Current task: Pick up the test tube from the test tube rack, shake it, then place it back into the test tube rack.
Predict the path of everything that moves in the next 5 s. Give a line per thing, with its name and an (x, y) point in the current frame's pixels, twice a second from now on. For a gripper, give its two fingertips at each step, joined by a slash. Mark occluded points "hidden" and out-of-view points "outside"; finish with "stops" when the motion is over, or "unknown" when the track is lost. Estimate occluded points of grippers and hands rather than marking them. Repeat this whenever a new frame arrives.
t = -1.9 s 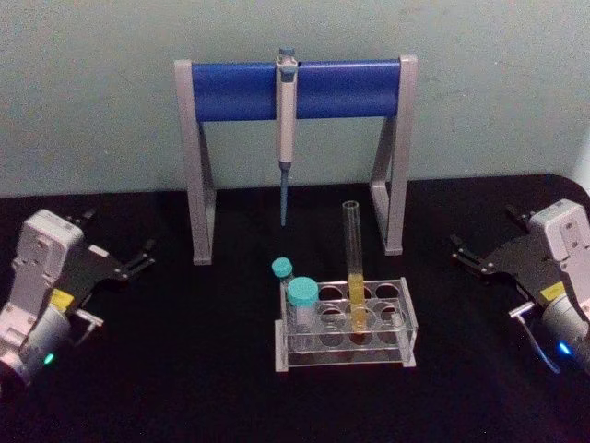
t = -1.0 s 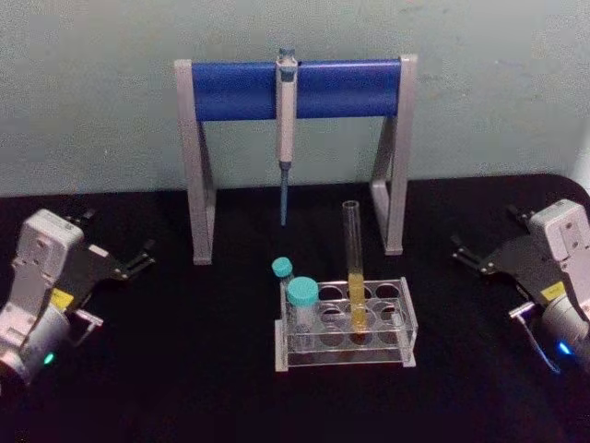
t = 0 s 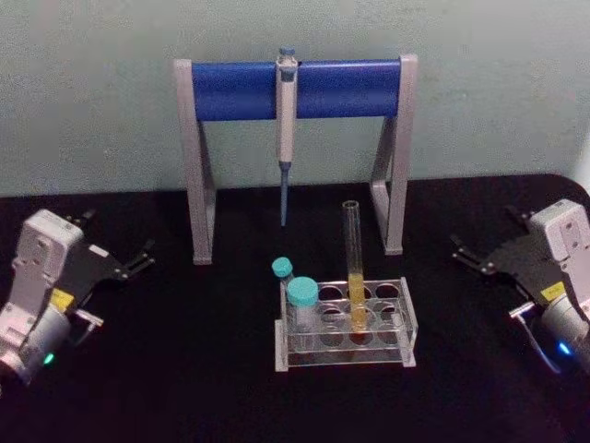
robot's right gripper: (458, 237)/(510, 207) (457, 236)/(510, 207) (450, 244)/(502, 216) (418, 256)/(468, 228) (375, 274)/(421, 243) (351, 273)/(393, 241) (334, 264)/(375, 232) (327, 262)/(367, 230) (330, 259)/(365, 231) (339, 252)/(356, 238) (344, 249)/(354, 242)

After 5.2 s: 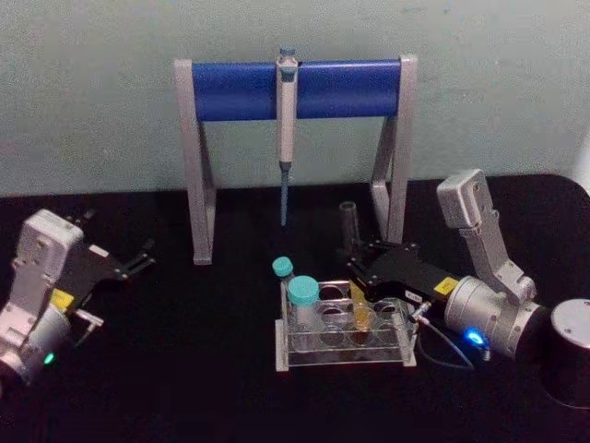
glass test tube with yellow liquid: (355, 267) (361, 260) (369, 235) (374, 208) (376, 188) (401, 202) (376, 221) (371, 213) (375, 199) (390, 199) (404, 219)
robot's right gripper: (344, 249)/(354, 242) (350, 243)/(360, 235) (361, 222)/(372, 214) (363, 181)/(374, 172) (362, 172)/(373, 164) (397, 182)/(409, 174) (368, 207)/(379, 199) (345, 187)/(356, 179) (352, 181)/(363, 173) (391, 174)/(403, 166) (399, 208)/(411, 200)

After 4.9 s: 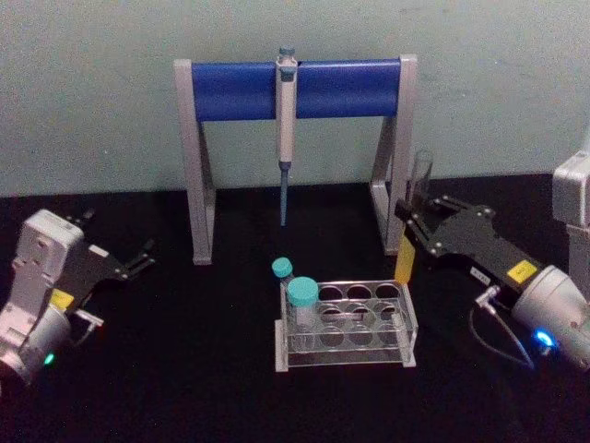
glass test tube with yellow liquid: (413, 217) (367, 230) (361, 207) (373, 196) (388, 195) (406, 214) (379, 238) (356, 210) (378, 188) (384, 189) (385, 190)
robot's right gripper: (405, 199)/(417, 191) (358, 219)/(369, 210) (353, 187)/(364, 179) (364, 179)/(376, 172) (376, 178)/(388, 170) (407, 198)/(419, 190) (367, 226)/(378, 217) (345, 191)/(356, 183) (373, 171)/(384, 163) stops

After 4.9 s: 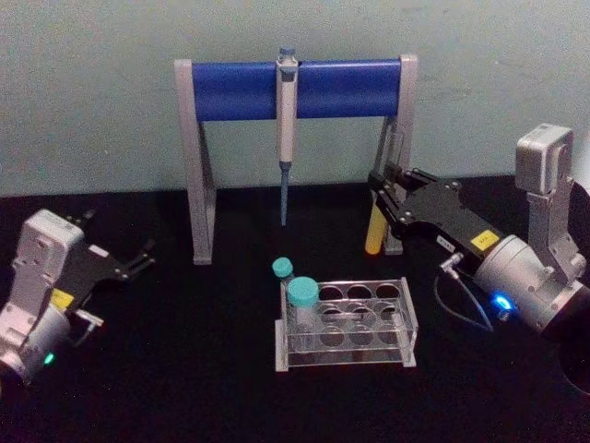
glass test tube with yellow liquid: (385, 189) (380, 195) (376, 215) (372, 232) (369, 240) (366, 249) (365, 260) (365, 266) (364, 270) (356, 268) (355, 268)
robot's right gripper: (377, 172)/(389, 165) (373, 177)/(384, 170) (369, 200)/(380, 192) (366, 215)/(376, 207) (361, 220)/(371, 212) (359, 233)/(369, 225) (357, 243)/(368, 236) (357, 250)/(367, 243) (355, 255)/(366, 248) (353, 257)/(367, 247) (342, 263)/(375, 240)

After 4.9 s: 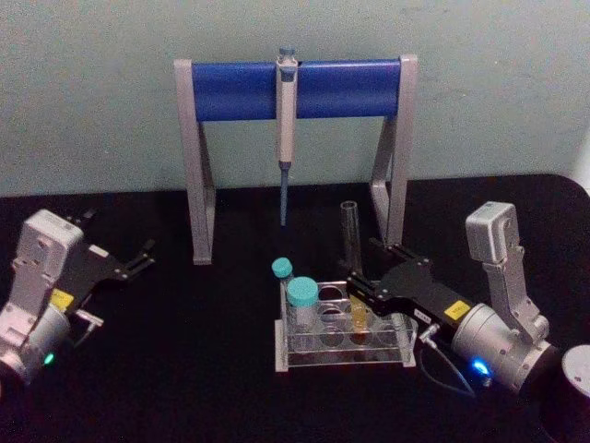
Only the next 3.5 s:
robot's right gripper: (345, 261)/(373, 241) (338, 267)/(381, 237) (355, 267)/(400, 236) (439, 260)/(496, 241) (436, 294)/(490, 278) (427, 306)/(479, 290) stops

